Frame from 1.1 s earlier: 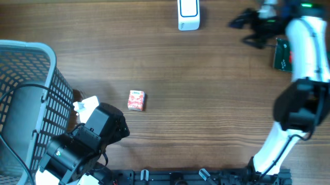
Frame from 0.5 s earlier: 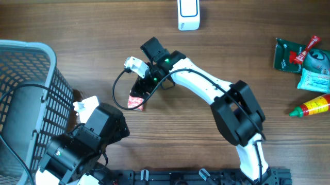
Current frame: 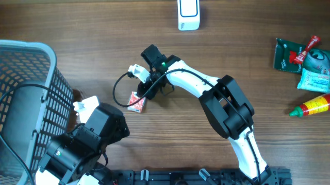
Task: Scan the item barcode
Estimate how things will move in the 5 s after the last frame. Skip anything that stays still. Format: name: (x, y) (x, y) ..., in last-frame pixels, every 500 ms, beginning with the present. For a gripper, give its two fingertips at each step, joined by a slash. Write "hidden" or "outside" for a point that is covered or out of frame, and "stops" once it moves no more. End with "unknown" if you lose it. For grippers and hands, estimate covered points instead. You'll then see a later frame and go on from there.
small red tissue pack: (137, 102) (190, 82) (186, 53) (183, 25) (188, 7) (226, 30) (265, 53) (288, 67) stops
robot's right gripper: (139, 96)/(139, 95) (198, 81)/(199, 81) (195, 73)/(195, 73) outside outside (295, 39)/(295, 39) (291, 31)/(312, 45) (270, 62)/(297, 67) (244, 93)/(265, 87) (240, 94)/(266, 94) (242, 93)/(264, 95)

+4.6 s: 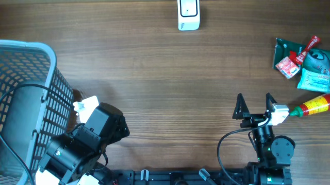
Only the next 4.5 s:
robot's left gripper: (93, 130)/(121, 120) (93, 130)/(121, 120) (85, 120)/(110, 108) (100, 96)/(126, 100) (88, 98)/(115, 98) stops

